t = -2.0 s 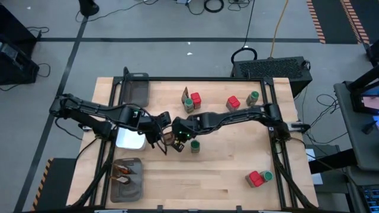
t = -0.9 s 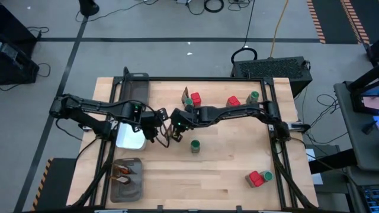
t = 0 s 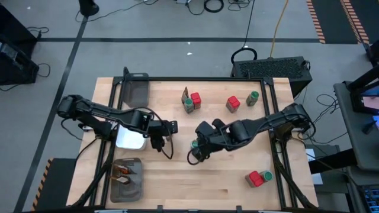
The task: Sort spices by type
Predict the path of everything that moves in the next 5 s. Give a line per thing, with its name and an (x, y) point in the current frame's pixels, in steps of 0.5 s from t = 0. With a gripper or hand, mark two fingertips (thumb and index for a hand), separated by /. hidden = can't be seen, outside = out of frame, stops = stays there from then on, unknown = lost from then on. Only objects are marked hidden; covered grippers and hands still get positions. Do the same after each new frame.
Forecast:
brown spice packet: (167, 136) (168, 136) (168, 136) (152, 150) (135, 165) (124, 176) (121, 183) (123, 184) stops
robot's left gripper: (174, 130)/(166, 132) (172, 132)/(167, 133) (168, 132)/(168, 132) (161, 133)/(161, 133) (136, 152)/(135, 152) (107, 181)/(107, 181) (107, 190)/(107, 190) (118, 190)/(118, 190) (119, 189)/(119, 189) (117, 189)/(115, 193) (115, 194)/(111, 201)
robot's right gripper: (198, 139)/(198, 139) (201, 143)/(201, 143) (202, 141)/(202, 141) (203, 138)/(203, 138) (202, 139)/(202, 139) (196, 136)/(196, 136) (191, 137)/(191, 137) (195, 152)/(195, 152) (198, 164)/(198, 164) (197, 167)/(197, 167) (197, 167)/(197, 167)

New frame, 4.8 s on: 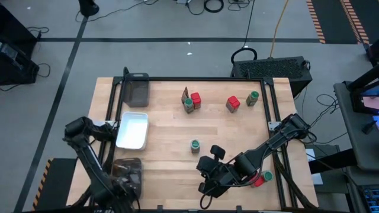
brown spice packet: (185, 95) (185, 95) (185, 95) (185, 95) (185, 95) (185, 95) (185, 95) (185, 96) (184, 97) (181, 99) (178, 101)
human hand: outside outside outside (165, 201)/(155, 195) (178, 198)/(168, 193) (184, 201)/(174, 196) (183, 205)/(174, 201) (181, 208)/(172, 204) (178, 210)/(171, 205) (168, 211)/(164, 206) outside
robot's left gripper: (115, 190)/(112, 196) (143, 178)/(141, 185) (171, 113)/(169, 119) (183, 76)/(181, 81) (186, 85)/(183, 89) (188, 84)/(184, 87) (188, 89)/(183, 91) (184, 92)/(180, 94) (182, 93)/(182, 93) (178, 95)/(178, 95) (174, 94)/(174, 94)
robot's right gripper: (197, 167)/(197, 167) (195, 165)/(195, 165) (205, 148)/(205, 148) (214, 109)/(214, 109) (222, 96)/(222, 96) (225, 93)/(225, 93) (224, 94)/(224, 94) (224, 95)/(224, 95) (224, 95)/(224, 95) (223, 94)/(223, 94) (218, 91)/(218, 91)

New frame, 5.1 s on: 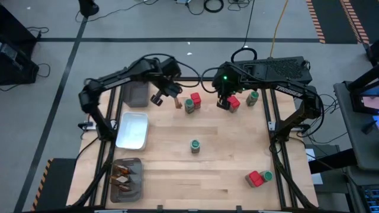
brown spice packet: (177, 101) (163, 117) (148, 141) (132, 164) (127, 174) (128, 175) (127, 174) (126, 174) stops
robot's left gripper: (173, 94)/(173, 94) (155, 111)/(155, 111) (141, 139)/(141, 139) (124, 161)/(124, 161) (124, 165)/(124, 165) (125, 162)/(125, 162) (125, 161)/(125, 161) (127, 163)/(127, 163) (124, 166)/(124, 166) (125, 166)/(124, 166) (124, 162)/(119, 166)
robot's right gripper: (216, 91)/(216, 91) (209, 95)/(209, 95) (204, 101)/(204, 101) (196, 111)/(196, 111) (191, 124)/(191, 124) (189, 126)/(189, 126) (190, 125)/(190, 125) (190, 122)/(190, 122) stops

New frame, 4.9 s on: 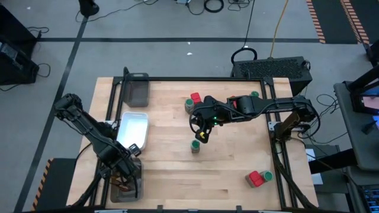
robot's left gripper: (125, 164)/(121, 167) (127, 158)/(122, 162) (157, 122)/(155, 130) (186, 87)/(186, 93) (189, 82)/(189, 87) (192, 85)/(192, 92) (191, 84)/(193, 95) (190, 90)/(193, 101) (192, 95)/(194, 105) (191, 96)/(194, 106) (189, 96)/(193, 107)
robot's right gripper: (191, 121)/(191, 121) (191, 118)/(191, 118) (197, 112)/(197, 112) (207, 95)/(207, 95) (222, 76)/(222, 76) (227, 81)/(227, 81) (226, 79)/(226, 79) (227, 81)/(227, 81) (230, 79)/(230, 79) (231, 77)/(231, 77) (232, 81)/(232, 81)

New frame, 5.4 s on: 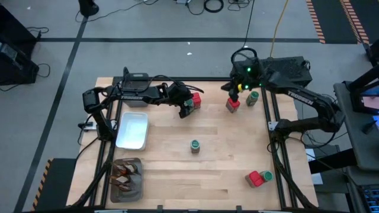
green-lidded spice jar: (189, 106) (189, 106) (188, 103) (186, 99) (185, 96) (157, 107) (136, 115) (127, 115) (126, 115) (131, 116) (132, 117)
robot's left gripper: (189, 97)/(192, 108) (189, 98)/(192, 107) (190, 101)/(192, 109) (190, 102)/(192, 108) (184, 91)/(187, 98) (159, 97)/(161, 104) (132, 111)/(135, 117) (126, 111)/(130, 116) (120, 109)/(126, 112) (126, 111)/(132, 113) (129, 113)/(135, 115)
robot's right gripper: (221, 88)/(221, 88) (216, 94)/(216, 94) (216, 94)/(216, 94) (216, 94)/(216, 94) (216, 94)/(216, 94) (213, 100)/(213, 100) (202, 112)/(202, 112) (195, 119)/(195, 119) (193, 121)/(193, 121) (193, 121)/(193, 121) (192, 117)/(192, 117)

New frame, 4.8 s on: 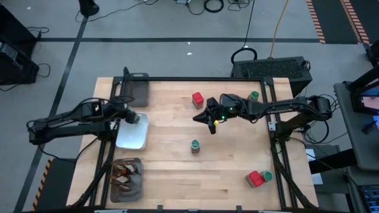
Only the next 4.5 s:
robot's left gripper: (128, 112)/(134, 114) (128, 113)/(135, 115) (128, 113)/(135, 115) (129, 114)/(139, 117) (127, 107)/(136, 111) (136, 93)/(145, 98) (165, 99)/(170, 107) (182, 113)/(185, 124) (190, 128)/(190, 140) (195, 132)/(197, 143)
robot's right gripper: (193, 119)/(193, 119) (192, 118)/(192, 118) (192, 118)/(192, 118) (192, 118)/(192, 118) (193, 119)/(193, 119) (193, 120)/(193, 120) (195, 120)/(195, 120) (200, 122)/(200, 122) (206, 126)/(206, 126) (210, 131)/(210, 131)

